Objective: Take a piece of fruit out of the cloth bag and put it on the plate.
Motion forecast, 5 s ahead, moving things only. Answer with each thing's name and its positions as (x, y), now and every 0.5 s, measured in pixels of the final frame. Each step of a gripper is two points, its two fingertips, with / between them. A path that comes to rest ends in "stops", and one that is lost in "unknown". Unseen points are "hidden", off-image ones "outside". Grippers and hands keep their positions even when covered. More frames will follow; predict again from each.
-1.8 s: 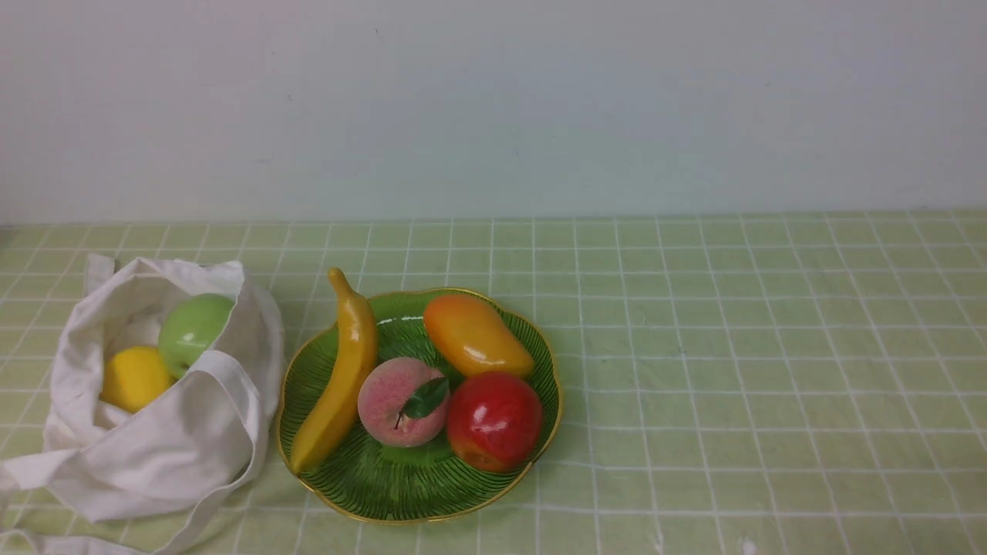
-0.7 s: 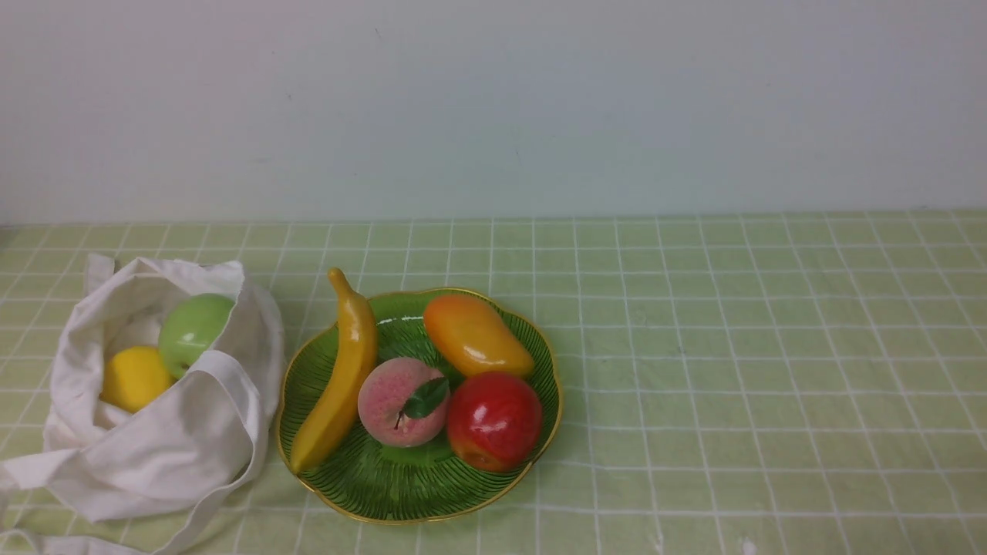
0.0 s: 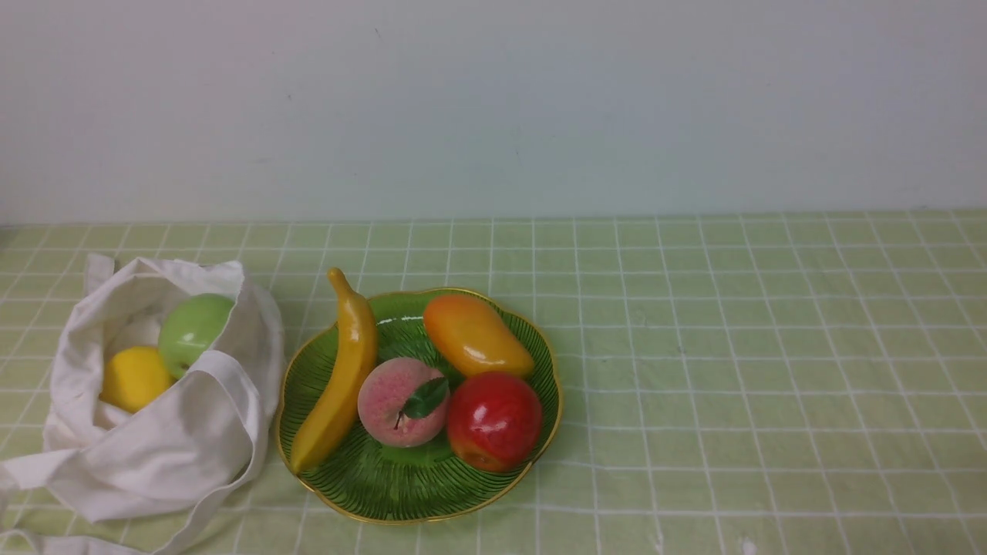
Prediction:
green apple: (199, 335) (199, 335) (199, 335) (199, 335) (200, 336) (198, 338) (188, 338) (180, 325) (187, 316) stops
yellow lemon: (137, 379) (137, 379) (137, 379) (137, 379) (137, 380) (133, 380) (123, 379) (128, 378) (135, 368) (140, 359) (140, 359)
robot's left gripper: outside (134, 525)/(134, 525) (190, 422)/(190, 422) (36, 304)/(56, 301) (98, 313)/(167, 284) (174, 355)/(233, 325) (157, 361)/(231, 343) (164, 376)/(232, 364) (120, 277)/(134, 276) (121, 267)/(128, 267) (153, 309)/(232, 305)

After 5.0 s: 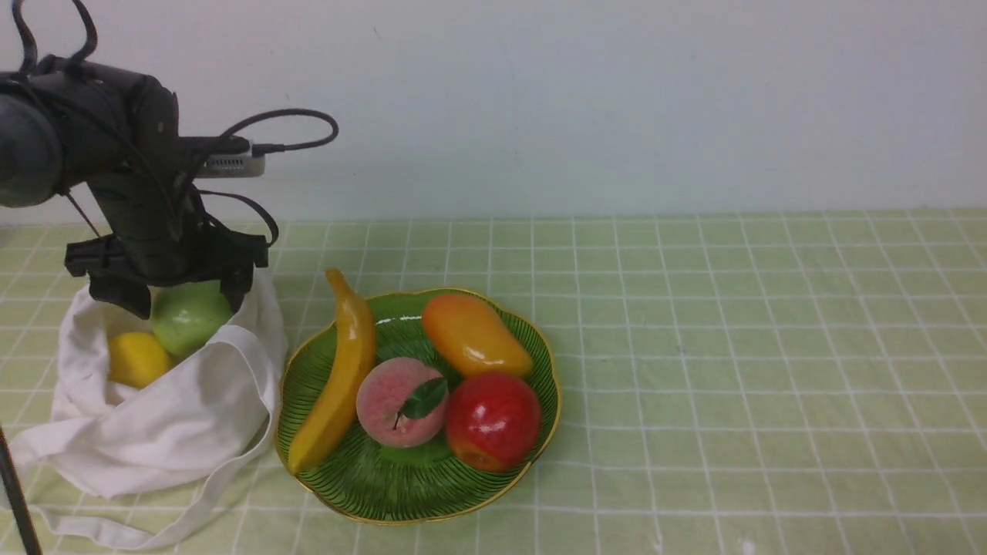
green apple: (193, 319) (194, 317) (179, 300) (105, 229) (101, 213) (254, 244) (393, 321) (417, 330) (413, 323) (409, 325) (404, 339)
pink peach: (402, 402) (402, 402) (402, 402) (402, 402) (402, 402) (402, 402) (402, 402) (402, 403) (401, 404) (396, 412) (387, 428)
orange mango: (477, 338) (477, 338) (477, 338) (477, 338) (477, 338) (477, 338) (477, 338) (477, 338) (478, 339) (487, 341) (497, 341)
robot's left gripper: (153, 309)/(232, 305) (169, 326)/(240, 323) (152, 299)/(227, 294) (26, 204)/(125, 203) (35, 221)/(138, 212) (198, 232)/(288, 226) (347, 309)/(429, 320) (397, 350)/(473, 364) (366, 292)/(437, 315) (374, 315)/(440, 340) (369, 324)/(435, 347)

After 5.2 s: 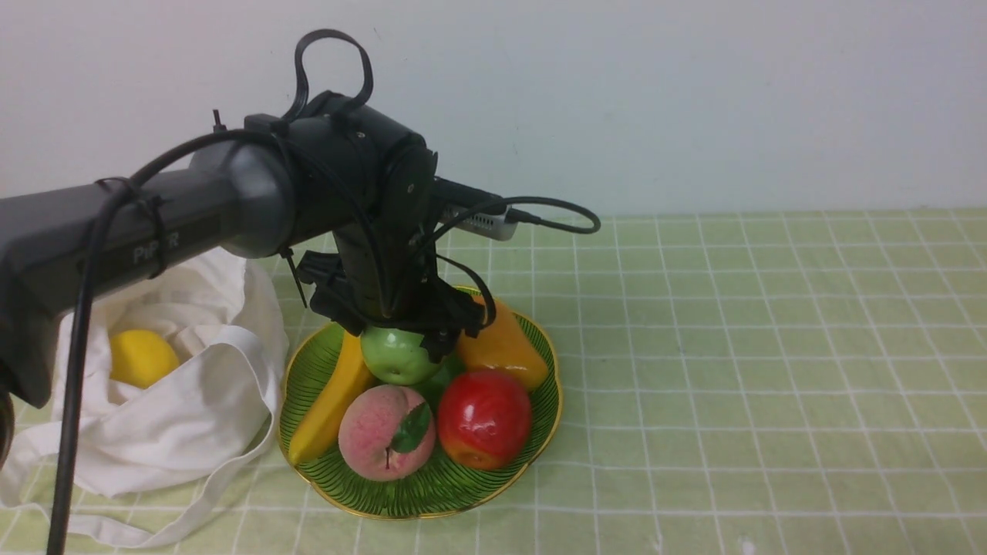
pink peach: (386, 433) (389, 432) (389, 437) (389, 455) stops
robot's left gripper: (368, 330)/(435, 352) (364, 322)/(434, 344) (359, 328)/(430, 350) (350, 330)/(429, 354) (383, 228)/(389, 230) (209, 351)/(209, 351) (218, 405)/(218, 405) (220, 413)/(220, 413) (149, 493)/(149, 493) outside outside

